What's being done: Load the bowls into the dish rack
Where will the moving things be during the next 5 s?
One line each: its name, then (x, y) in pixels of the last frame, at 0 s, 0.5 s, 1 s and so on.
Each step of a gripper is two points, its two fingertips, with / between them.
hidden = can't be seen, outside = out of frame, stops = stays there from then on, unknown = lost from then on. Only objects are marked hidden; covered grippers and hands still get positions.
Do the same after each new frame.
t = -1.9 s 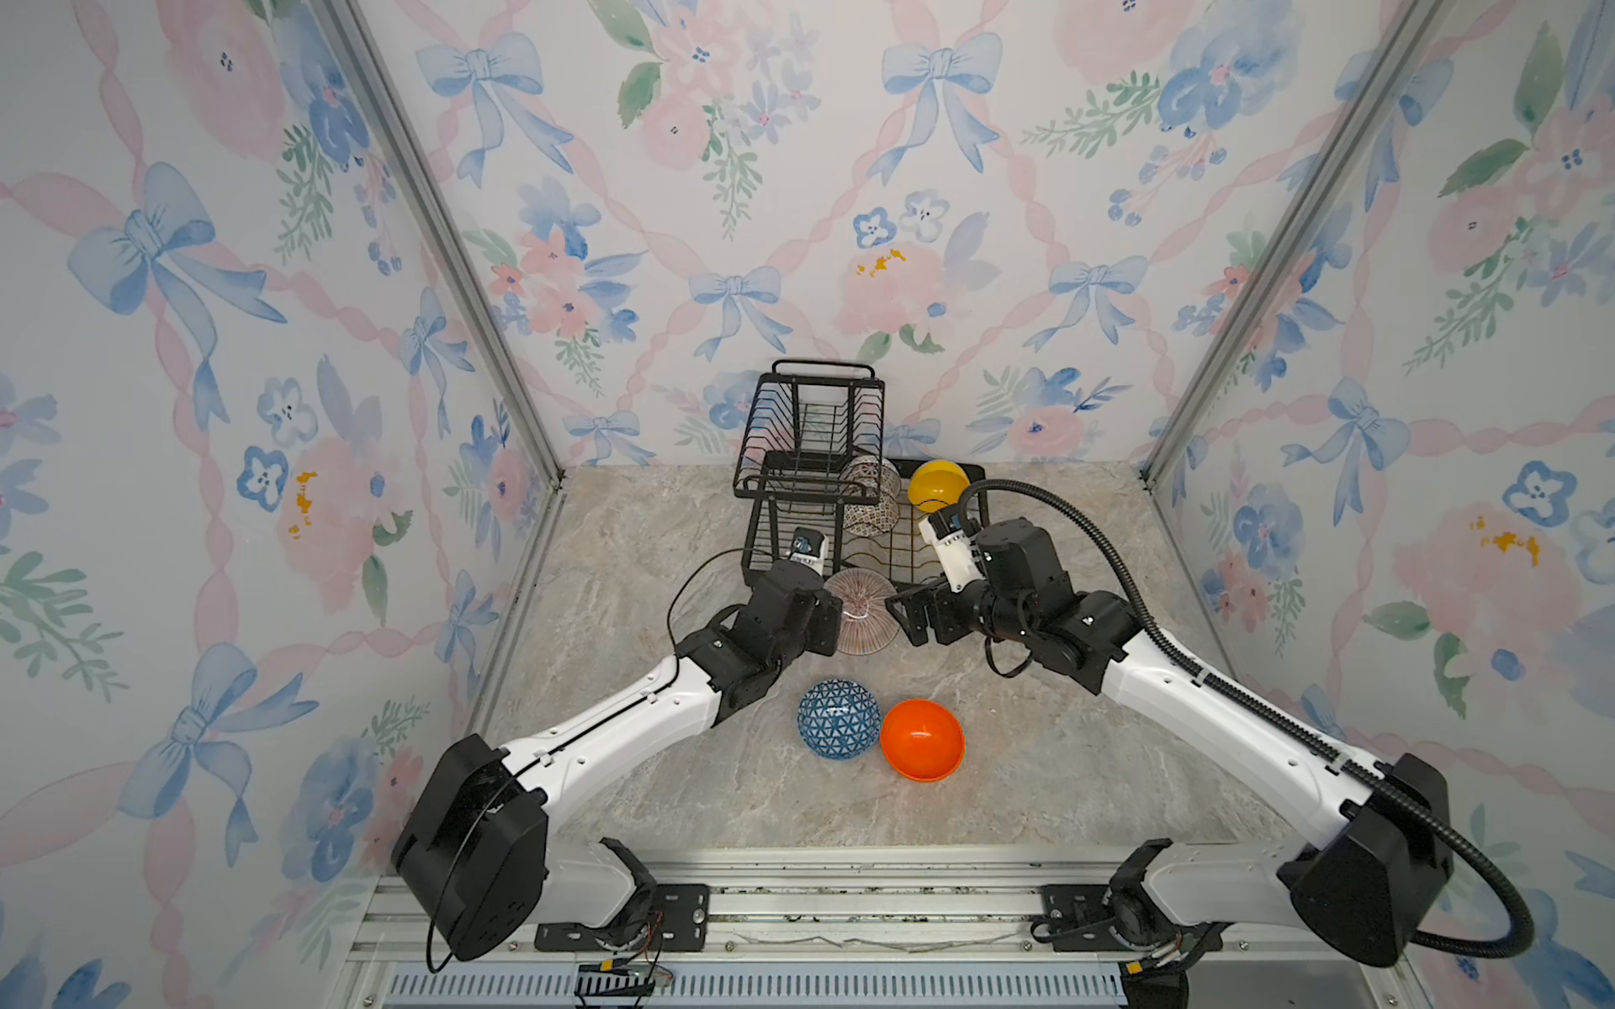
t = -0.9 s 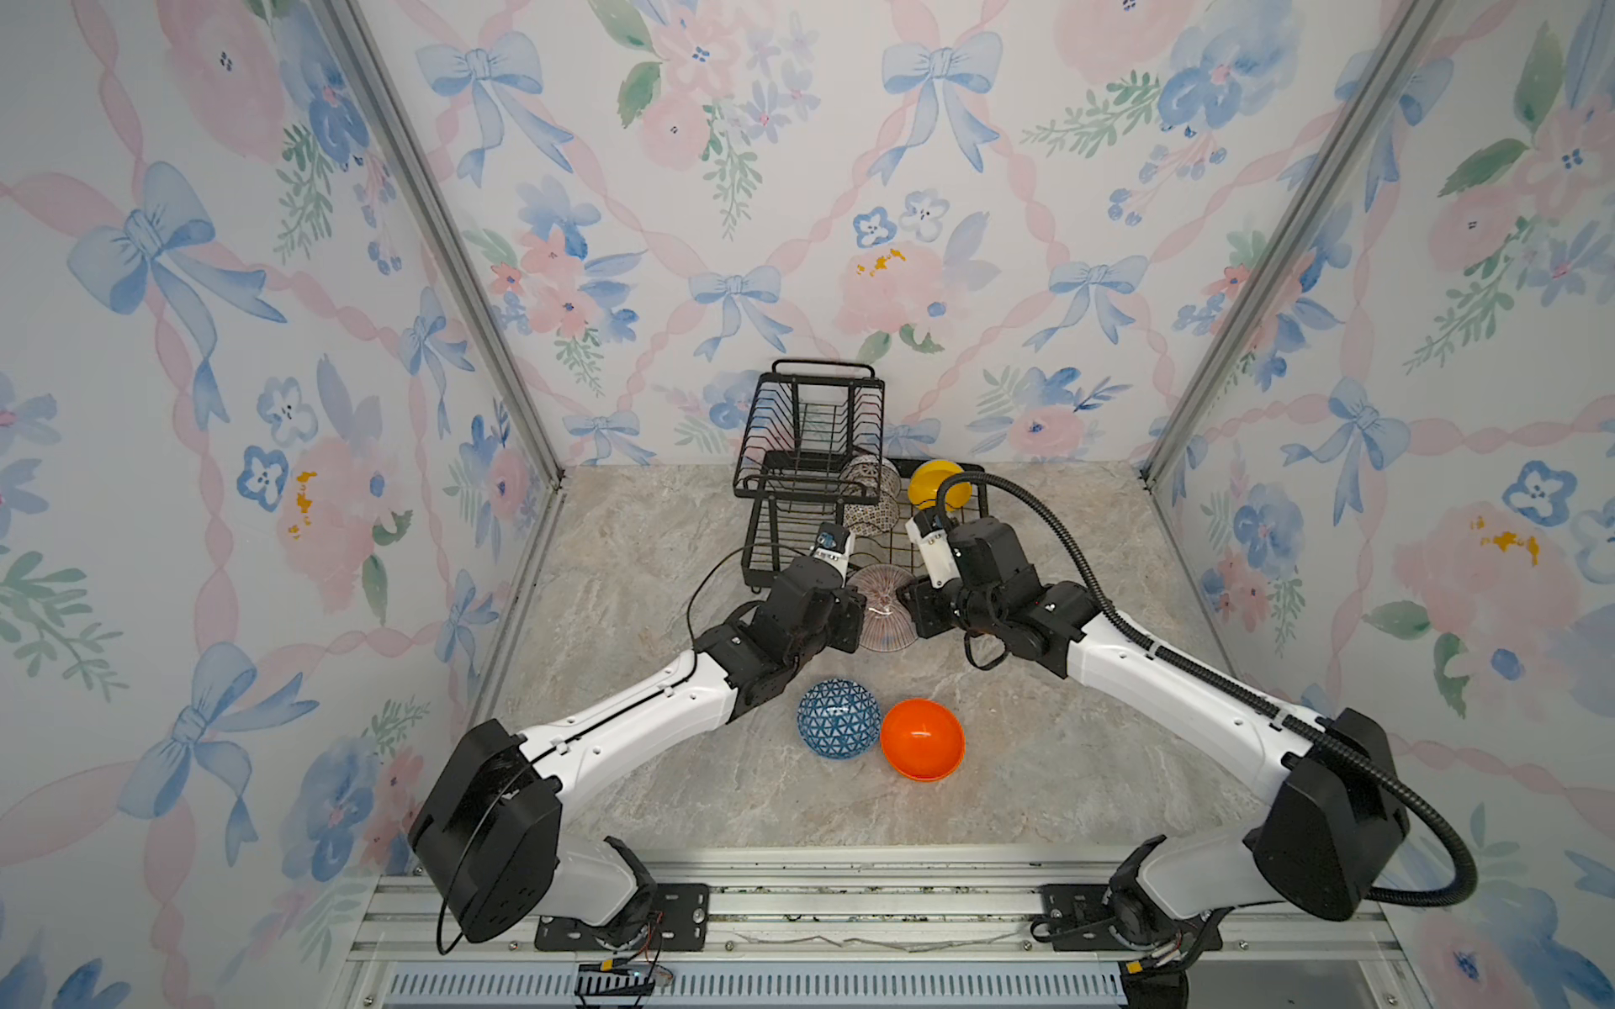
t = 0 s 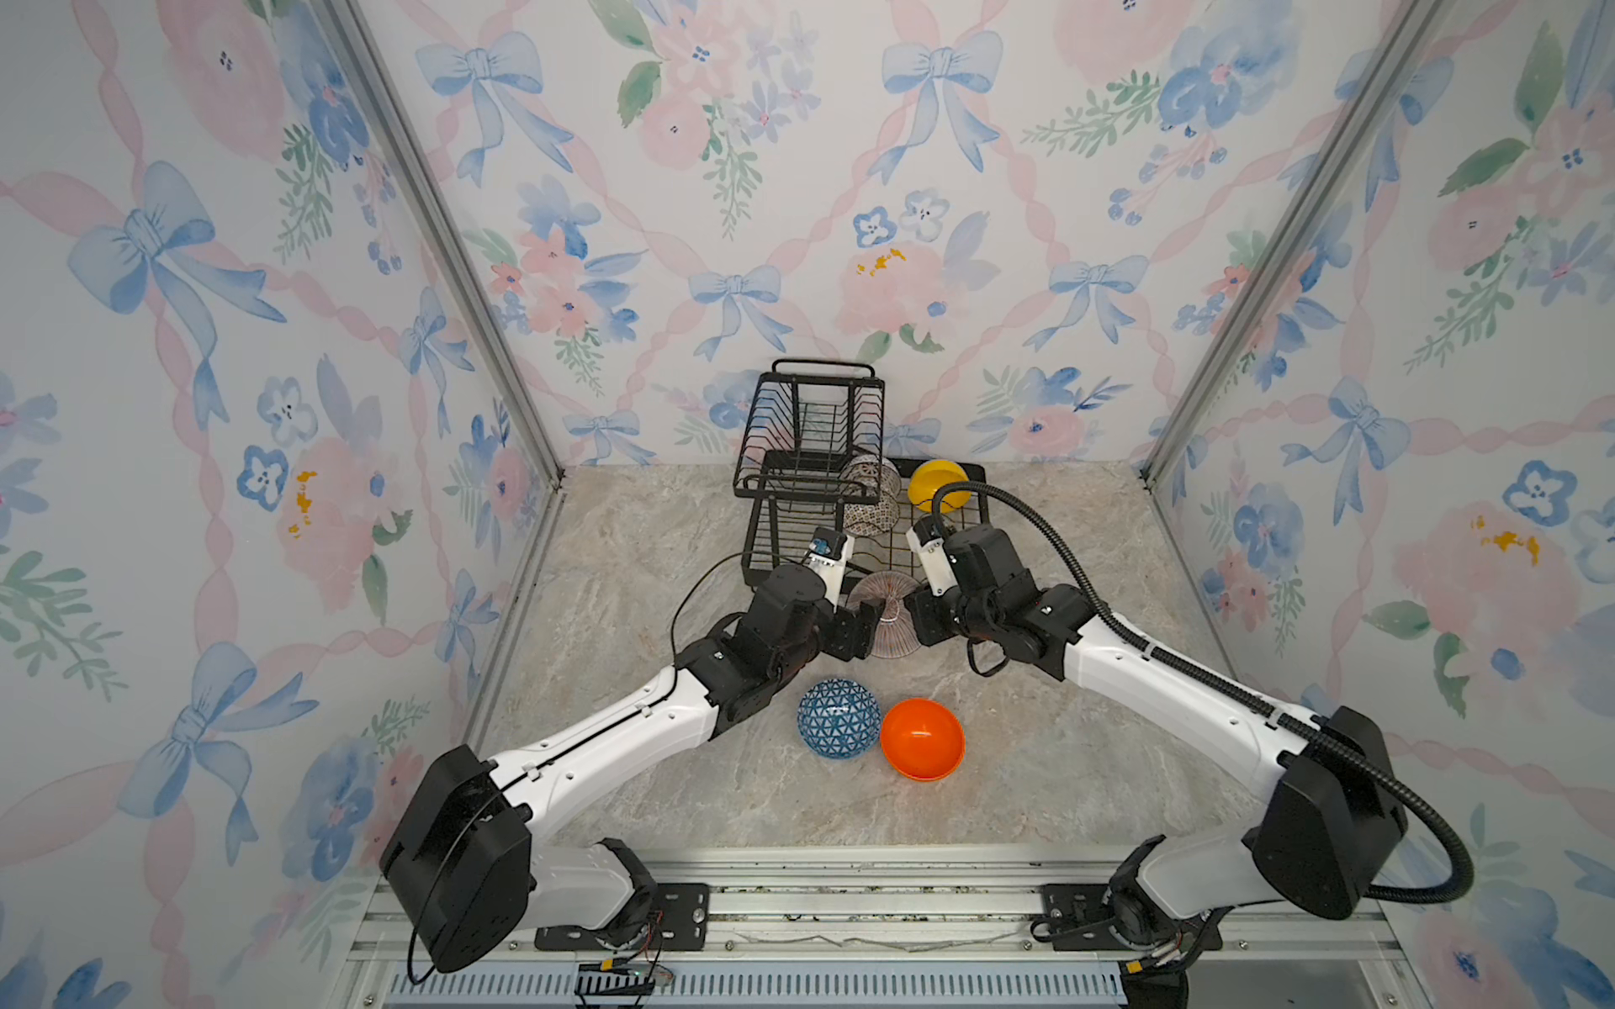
pink striped bowl: (883, 610) (903, 610) (926, 603) (954, 585) (954, 564) (949, 549) (945, 539) (942, 531) stops
robot's left gripper: (832, 586)/(884, 605) (786, 593)/(849, 612) (769, 619)/(831, 636) (762, 635)/(823, 650) (757, 641)/(818, 655) (752, 643)/(813, 656) stops
robot's right gripper: (908, 601)/(914, 599) (926, 600)/(933, 598) (950, 591)/(956, 588) (979, 572)/(985, 570) (982, 550)/(988, 548) (981, 532)/(987, 528) (965, 513)/(970, 509) (960, 492)/(965, 488) stops

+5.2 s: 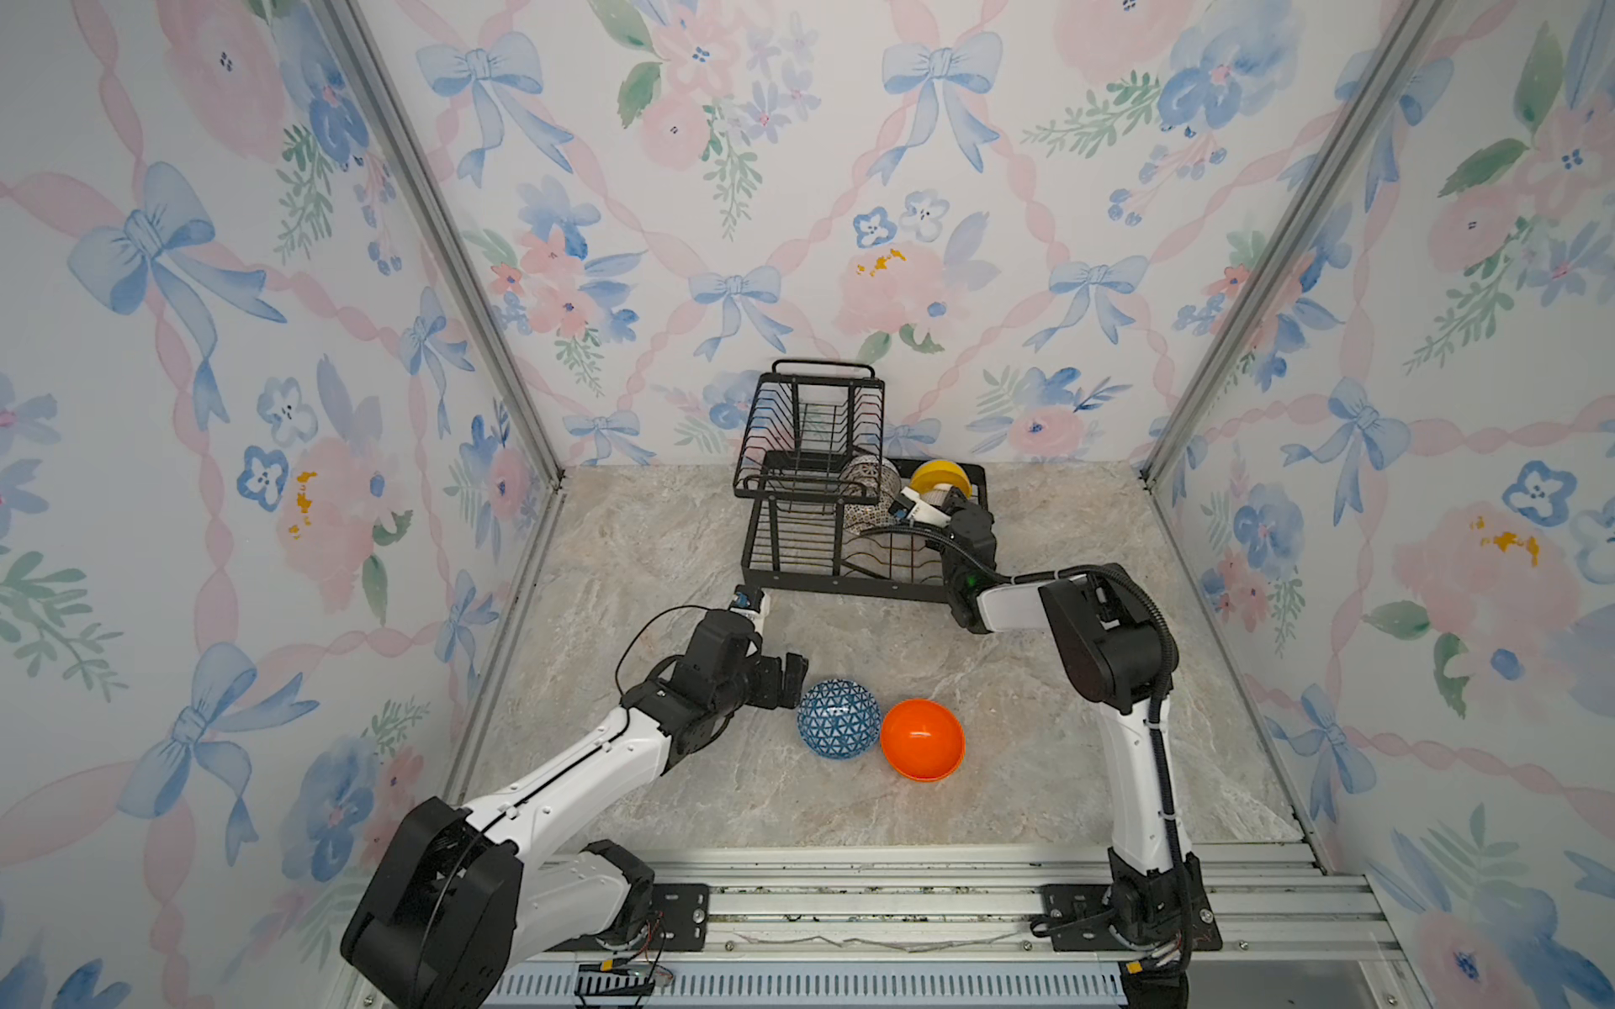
robot's left gripper: (747, 655)/(806, 665) (746, 655)/(805, 665) (747, 655)/(806, 665) (746, 655)/(805, 664) (747, 655)/(805, 664) (747, 654)/(806, 664) (745, 655)/(804, 665) (743, 656)/(802, 666) (738, 657)/(798, 668) (752, 688)/(811, 700) (770, 716)/(827, 728)
robot's right gripper: (953, 492)/(956, 488) (949, 494)/(952, 490) (950, 496)/(952, 492) (947, 493)/(950, 487) (943, 498)/(950, 487) (939, 504)/(952, 484) (934, 520)/(962, 475) (945, 517)/(979, 475) (940, 541)/(990, 503) (912, 595)/(969, 570) (913, 631)/(969, 610)

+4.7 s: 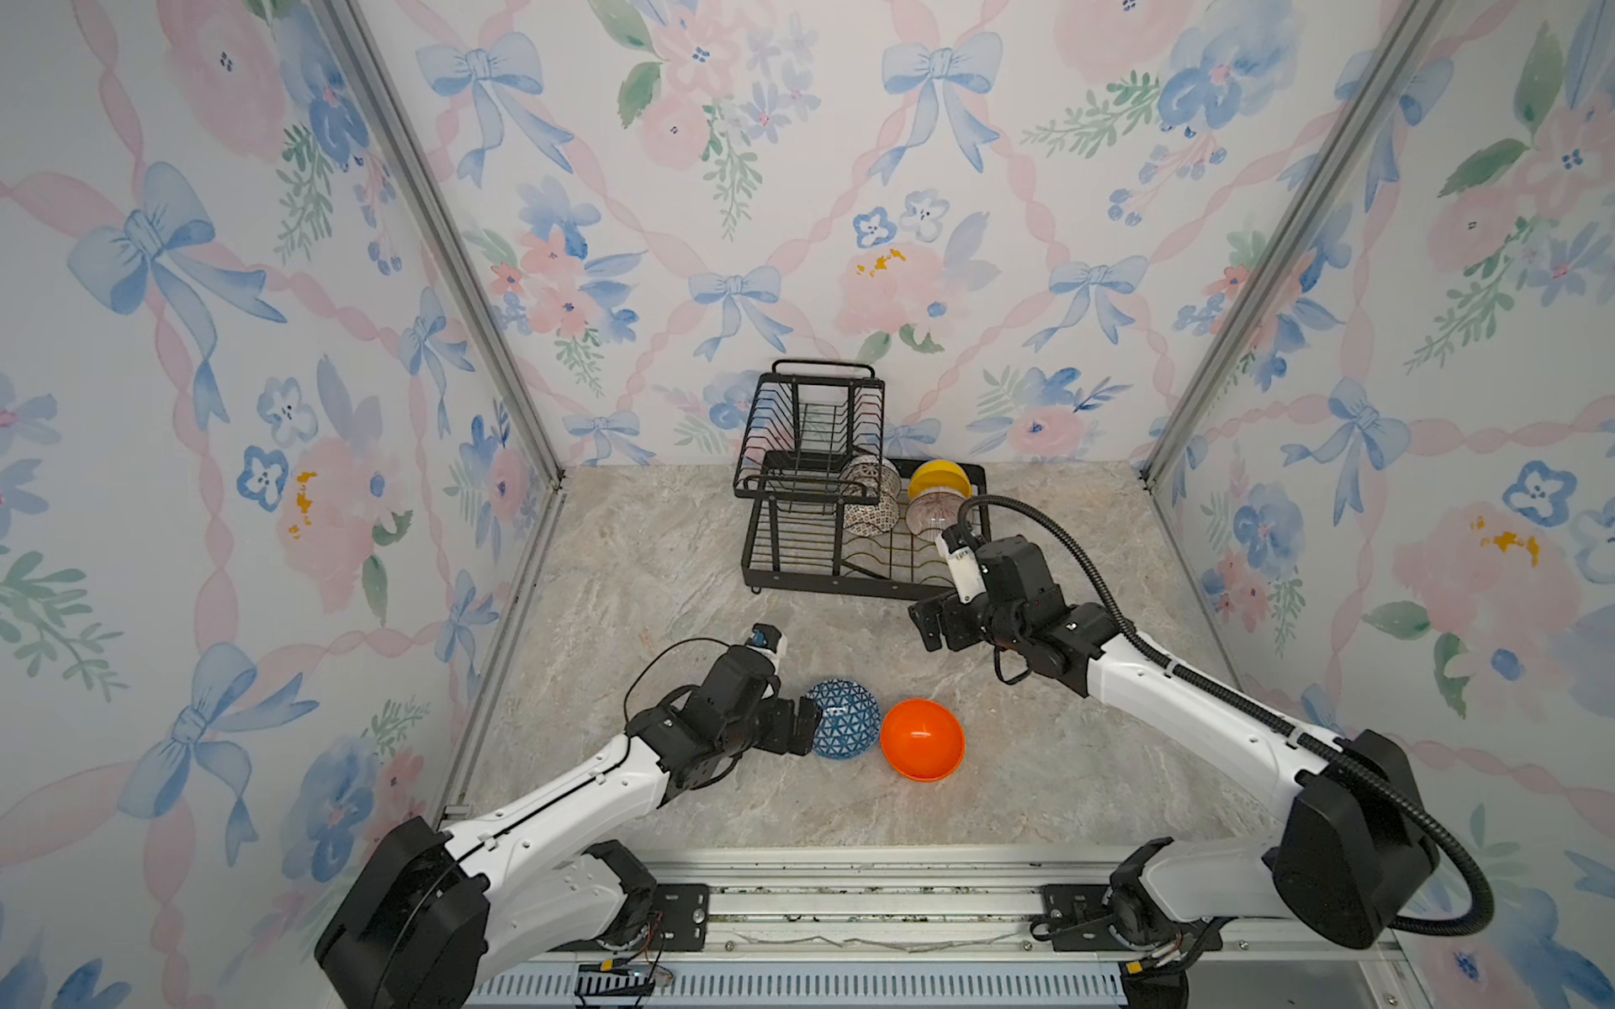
blue patterned bowl: (838, 719) (837, 720) (835, 725) (831, 726) (824, 726) (814, 710) (813, 687) (828, 662) (842, 643) stops
robot's left gripper: (761, 701)/(820, 714) (772, 725)/(828, 734) (784, 733)/(820, 738) (797, 728)/(806, 729) (793, 722)/(796, 722) (786, 709)/(788, 709) (772, 673)/(775, 673) (788, 649)/(791, 649) (806, 626)/(809, 626) stops
robot's right gripper: (910, 612)/(966, 590) (913, 633)/(969, 611) (908, 635)/(962, 610) (908, 634)/(961, 609) (906, 634)/(960, 608) (904, 635)/(957, 610) (896, 630)/(947, 602) (871, 636)/(920, 605) (852, 634)/(895, 609) (856, 630)/(879, 616) (864, 627)/(870, 624)

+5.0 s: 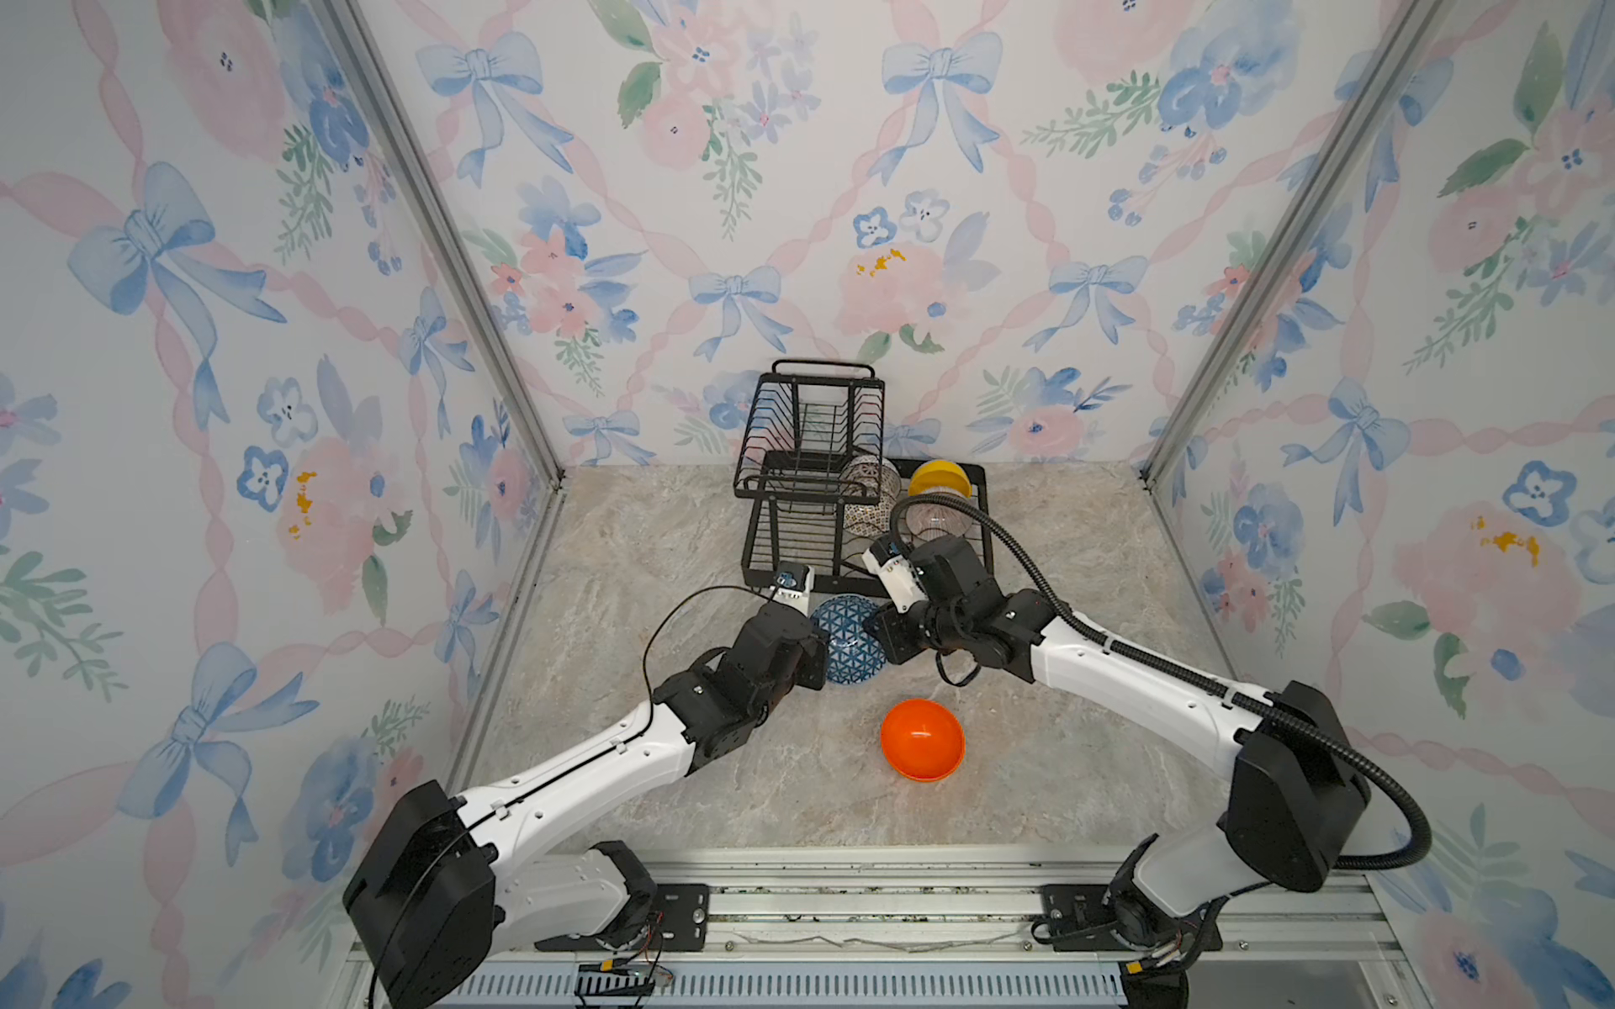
blue patterned bowl: (848, 641) (850, 641) (868, 632) (882, 614) (890, 588) (898, 572) (900, 561) (896, 556) (891, 550) (886, 547) (878, 545)
robot's left gripper: (812, 622)/(815, 623) (813, 623)/(820, 625) (762, 620)/(827, 637) (754, 638)/(818, 653) stops
robot's right gripper: (864, 627)/(870, 624) (867, 626)/(873, 623) (890, 618)/(895, 614) (905, 587)/(910, 582) (912, 558)/(915, 552) (920, 537)/(923, 532) (932, 522)/(935, 518) (932, 507)/(935, 502) (924, 503)/(927, 499) (913, 509)/(916, 505) (900, 515)/(902, 511)

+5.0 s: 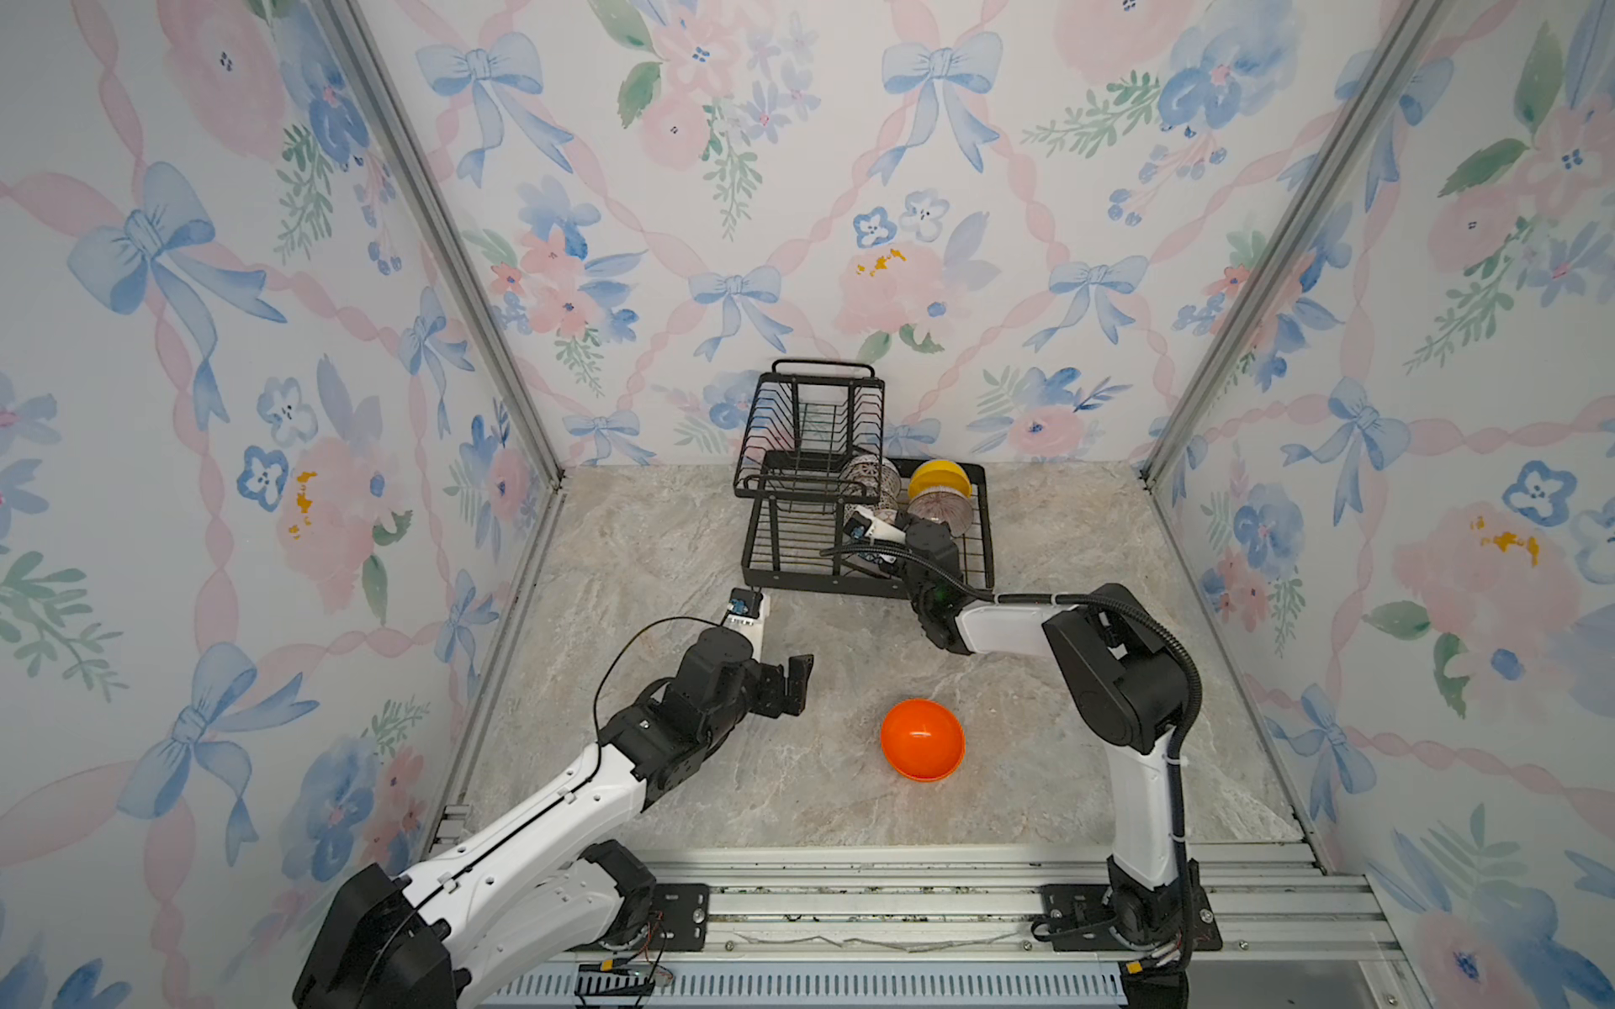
robot's right gripper: (900, 515)/(902, 511) (887, 510)/(890, 506) (885, 505)/(889, 501) (893, 502)/(897, 498) (883, 506)/(887, 502) (874, 514)/(878, 510) (875, 517)/(877, 513) (877, 520)/(880, 516) (878, 524)/(882, 518) (876, 535)/(886, 520) (870, 558)/(898, 517)

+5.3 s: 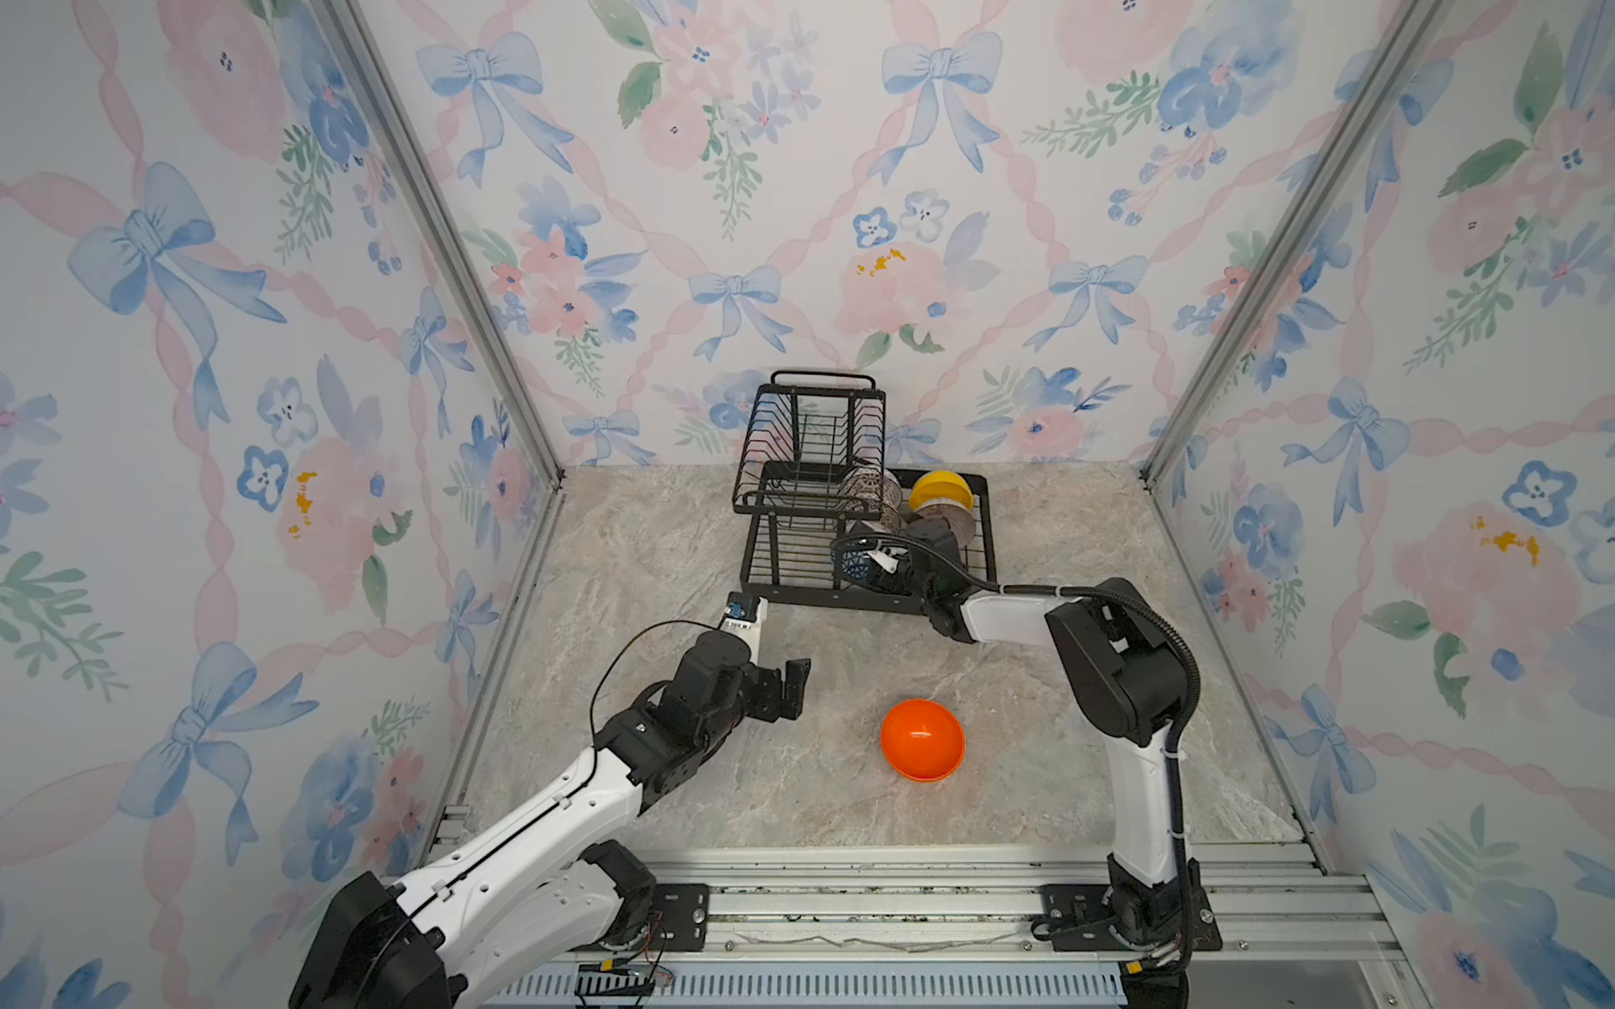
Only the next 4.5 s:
robot's left gripper: (746, 651)/(808, 665) (744, 652)/(807, 665) (744, 652)/(807, 665) (744, 652)/(807, 665) (748, 656)/(810, 669) (779, 669)/(839, 688) (820, 691)/(879, 716) (850, 706)/(906, 734) (863, 716)/(914, 742) (875, 722)/(906, 738)
robot's right gripper: (871, 562)/(901, 518) (875, 565)/(908, 518) (885, 564)/(922, 520) (894, 560)/(936, 520) (912, 556)/(961, 516) (927, 595)/(982, 560) (949, 622)/(1008, 595) (956, 637)/(1016, 612) stops

